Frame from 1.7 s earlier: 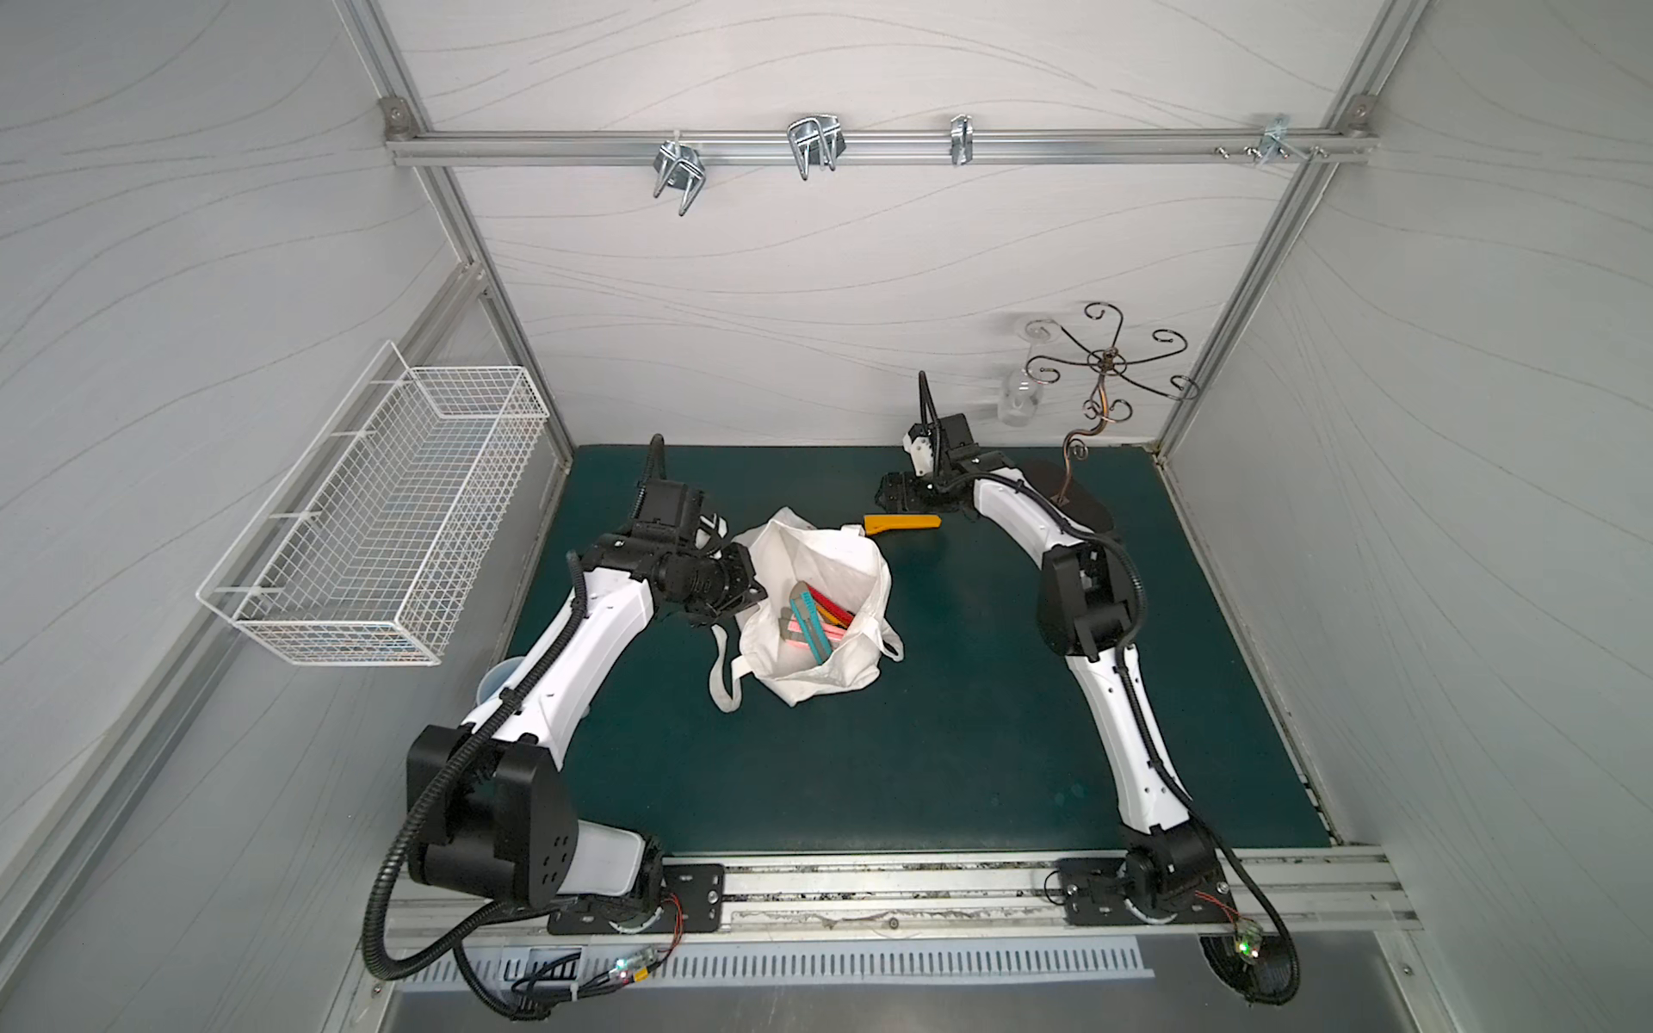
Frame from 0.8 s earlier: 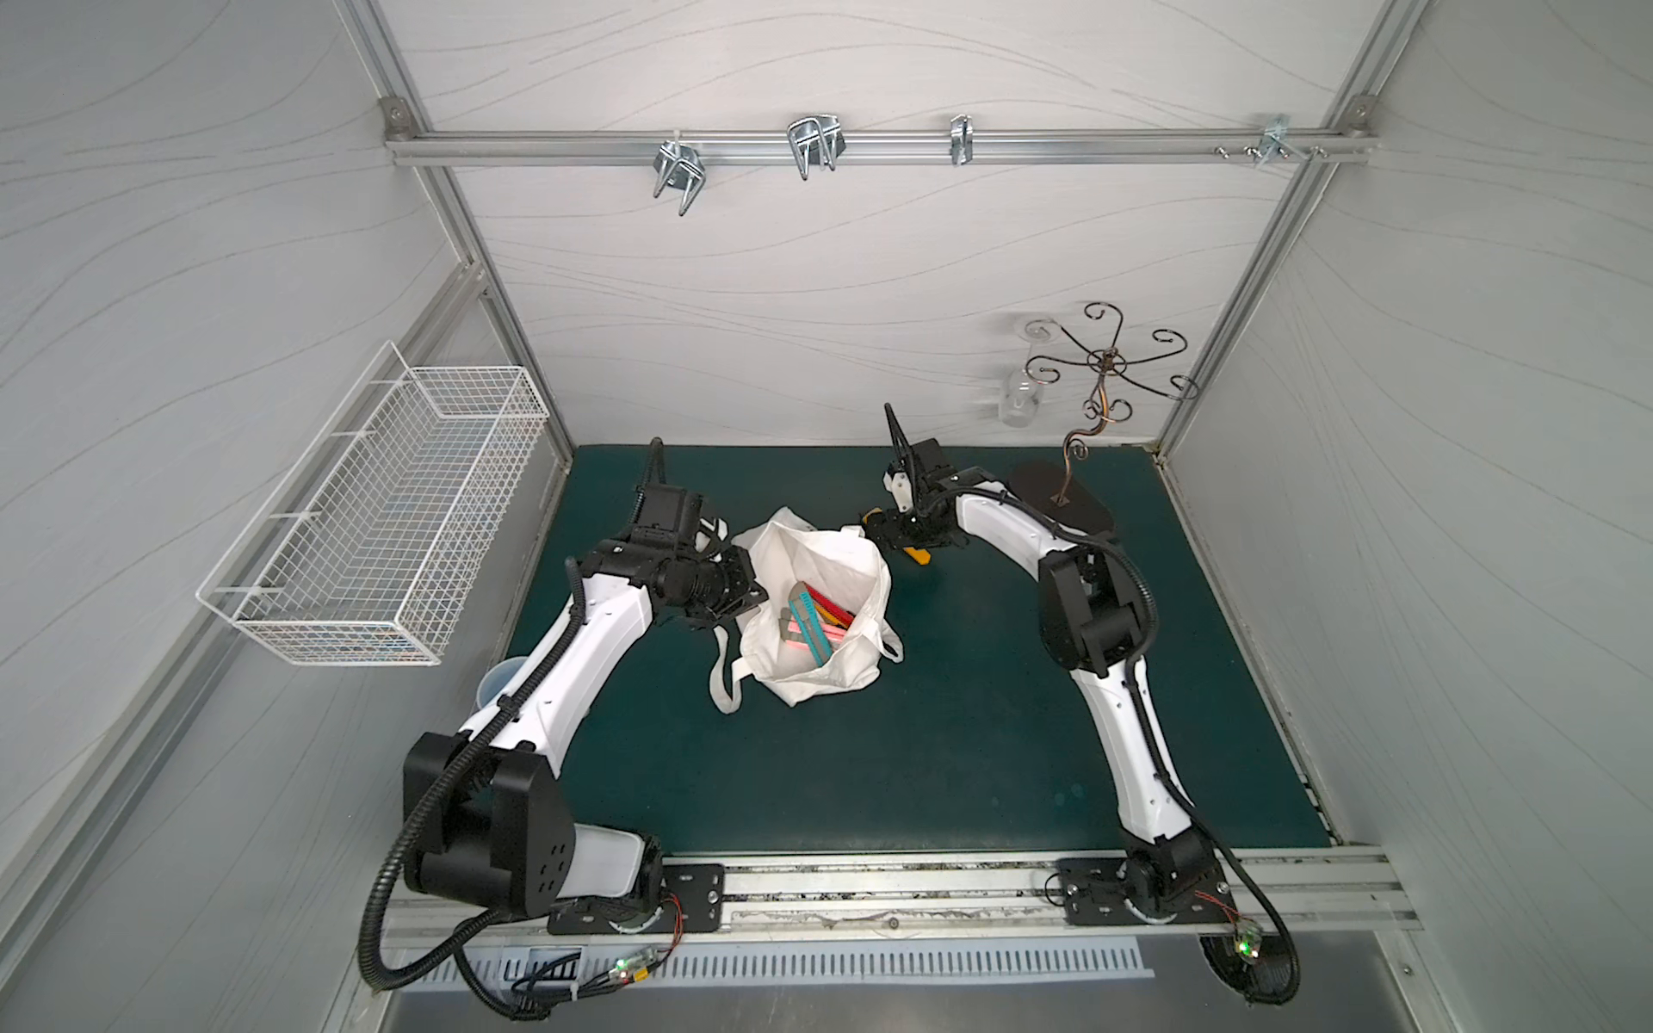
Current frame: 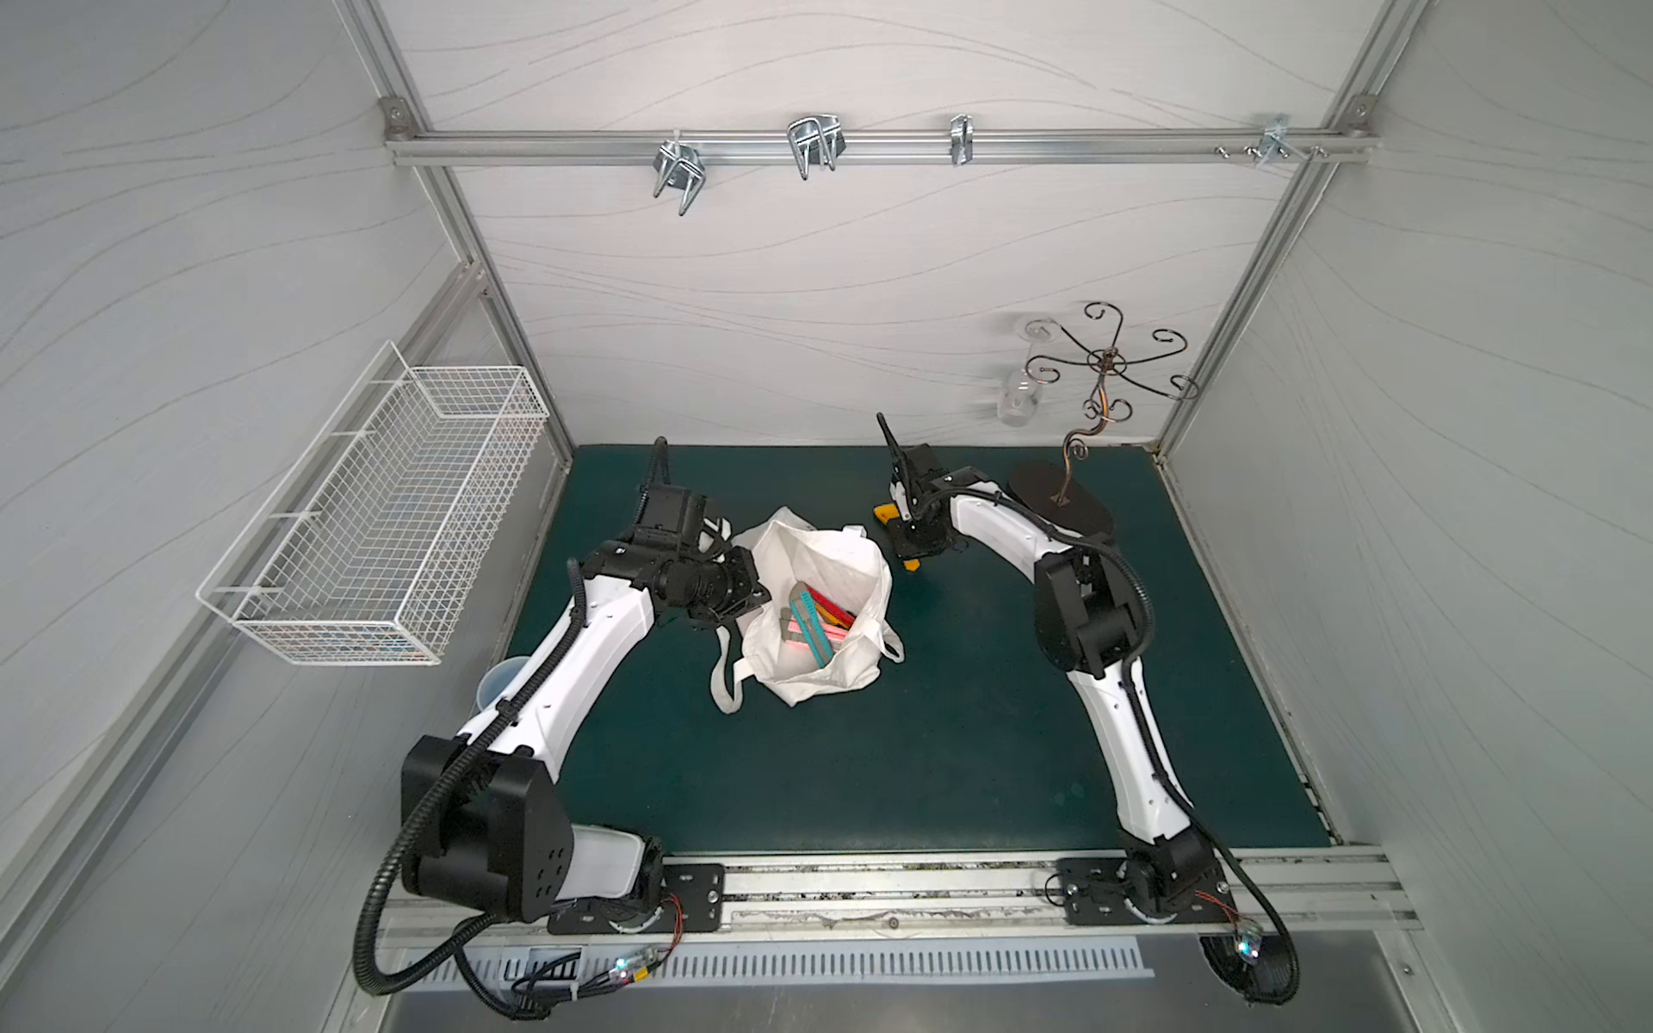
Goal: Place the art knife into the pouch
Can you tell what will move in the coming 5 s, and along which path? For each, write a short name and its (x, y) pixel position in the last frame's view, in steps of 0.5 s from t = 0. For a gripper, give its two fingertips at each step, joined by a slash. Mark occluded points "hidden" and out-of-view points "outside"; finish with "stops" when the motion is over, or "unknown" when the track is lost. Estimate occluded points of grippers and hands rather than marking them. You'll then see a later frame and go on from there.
orange art knife: (899, 537) (910, 537) (919, 536) (912, 547) (883, 622) (835, 646) (824, 646) (832, 648) (836, 579) hidden hidden
white cloth pouch: (811, 609) (811, 609) (811, 609) (814, 609) (814, 609) (816, 609) (816, 609) (814, 612) (827, 538) (845, 543) (857, 577)
teal art knife: (808, 622) (808, 622) (808, 622) (809, 622) (811, 623) (809, 623) (806, 624) (810, 627) (830, 555) hidden hidden
red art knife: (829, 607) (829, 607) (829, 607) (829, 607) (830, 607) (830, 607) (829, 607) (829, 611) (850, 545) hidden hidden
robot's left gripper: (769, 598)/(770, 597) (769, 598)/(770, 597) (771, 598)/(772, 597) (773, 593)/(774, 593) (775, 588)/(776, 588) (775, 591)/(776, 590) (774, 593)/(776, 592) (771, 594)/(773, 594) (743, 495)/(744, 494) (748, 523)/(749, 522) (790, 570)/(791, 569)
robot's right gripper: (898, 553)/(910, 551) (907, 565)/(919, 562) (922, 551)/(936, 548) (926, 577)/(942, 570) (901, 640)/(918, 629) (831, 612)/(845, 604) (845, 594)/(886, 572) (872, 578)/(875, 576) (887, 463)/(888, 463) (915, 469)/(916, 469) (872, 493)/(873, 493)

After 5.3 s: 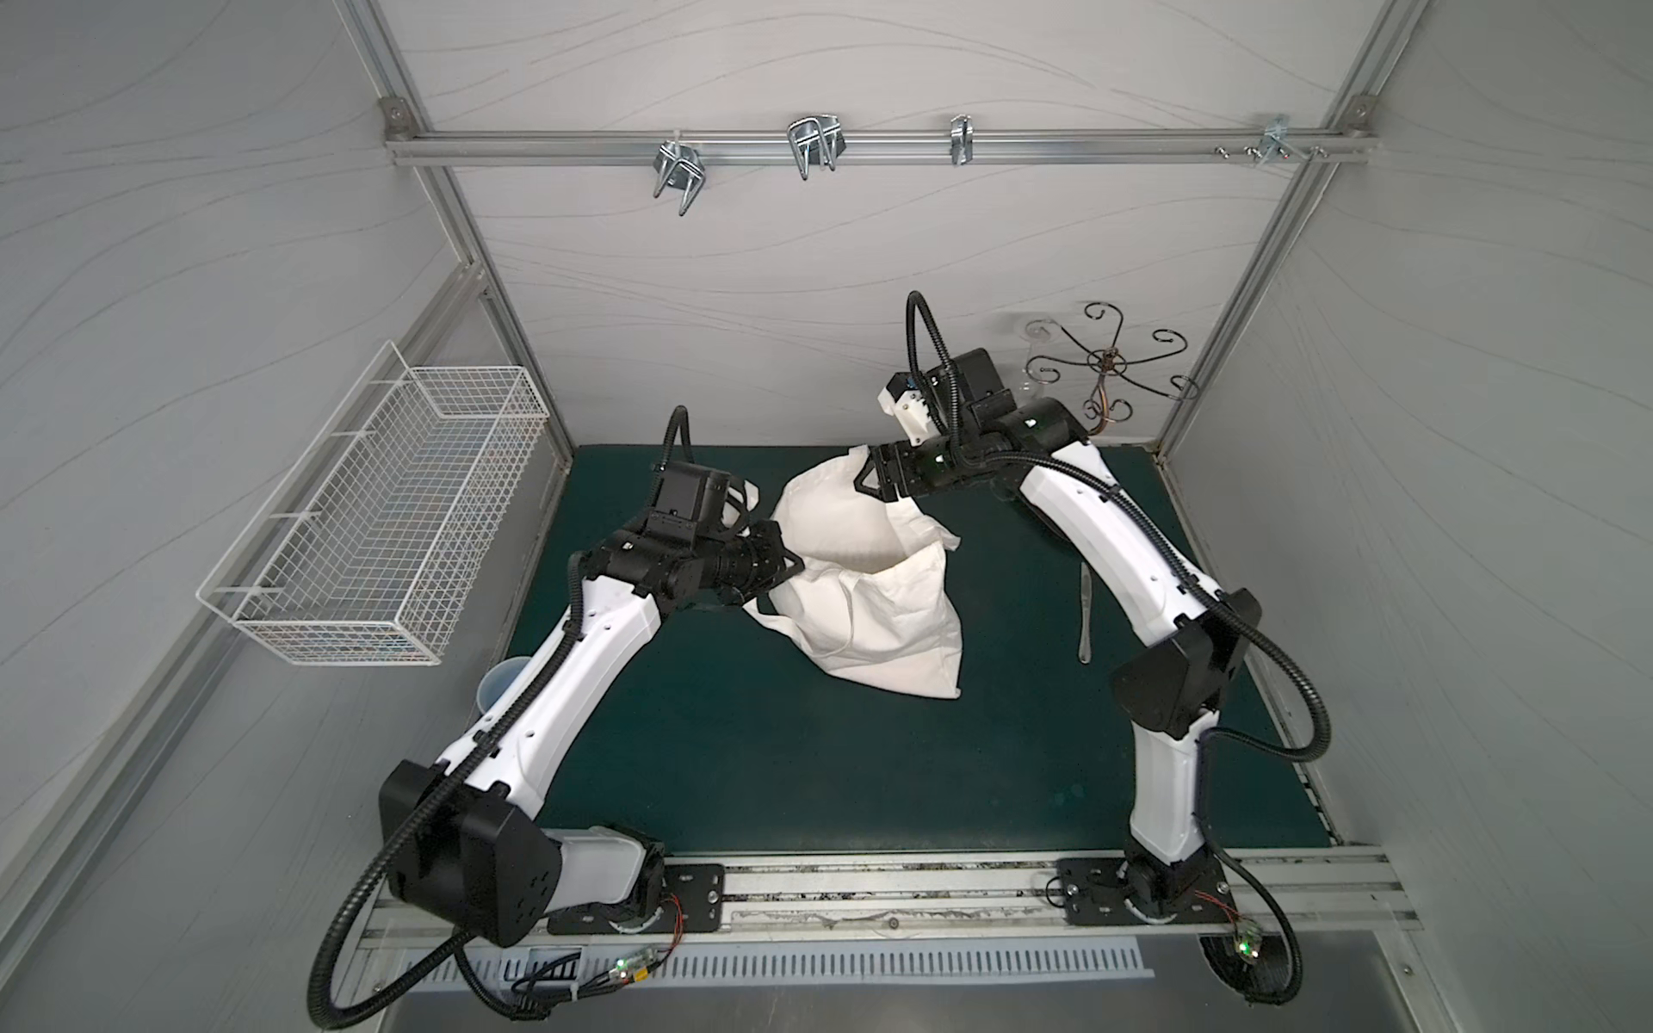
white cloth pouch: (860, 581) (860, 579) (860, 576) (855, 566) (871, 570) (874, 556) (878, 562) (882, 555) (888, 550) (898, 549) (909, 540)
robot's left gripper: (802, 566)/(803, 565) (805, 563)/(807, 562) (805, 563)/(806, 562) (786, 569)/(787, 569) (818, 602)/(819, 602) (760, 563)/(791, 558) (740, 541)/(770, 537) (718, 518)/(754, 518) (736, 497)/(763, 505) (751, 504)/(779, 518) (747, 510)/(776, 525)
robot's right gripper: (858, 483)/(896, 476) (917, 502)/(968, 489) (891, 561)/(917, 549) (908, 539)/(910, 538) (914, 527)/(915, 526) (945, 506)/(946, 506) (945, 522)/(946, 521) (959, 510)/(960, 509) (969, 503)/(969, 502) (976, 499)/(976, 498) (987, 489)/(988, 489)

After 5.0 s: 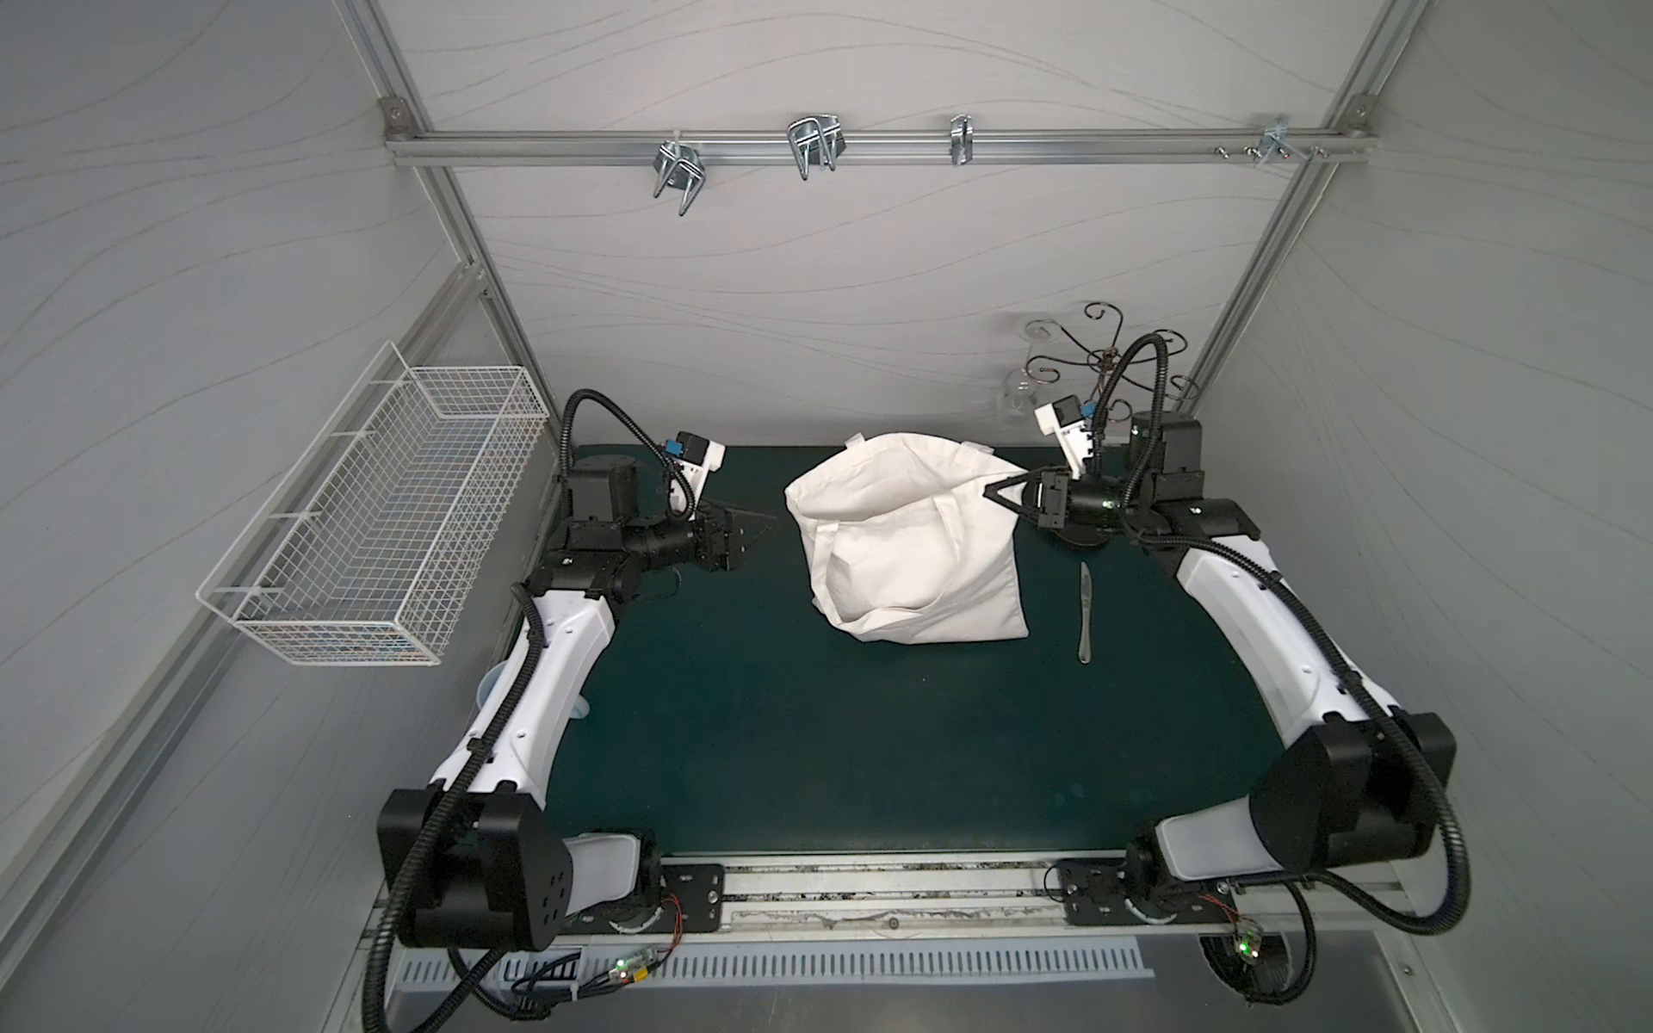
white cloth pouch: (909, 540) (909, 540) (912, 537) (914, 540) (889, 530) (880, 532) (883, 561) (868, 576) stops
robot's left gripper: (747, 510)/(776, 525) (777, 528)/(804, 542) (813, 505)/(824, 513) (834, 515)/(834, 515) (770, 496)/(770, 496) (763, 498)/(764, 498) (767, 520)/(768, 520) (755, 502)/(775, 504) (635, 541)/(700, 528) (645, 613)/(704, 611) (644, 604)/(704, 601)
robot's right gripper: (987, 489)/(988, 489) (984, 490)/(984, 490) (978, 492)/(978, 492) (977, 493)/(977, 493) (983, 477)/(984, 477) (989, 473)/(990, 473) (989, 497)/(990, 497) (940, 490)/(983, 484) (1010, 523)/(1071, 515) (1013, 581)/(1076, 567) (1066, 602)/(1128, 605)

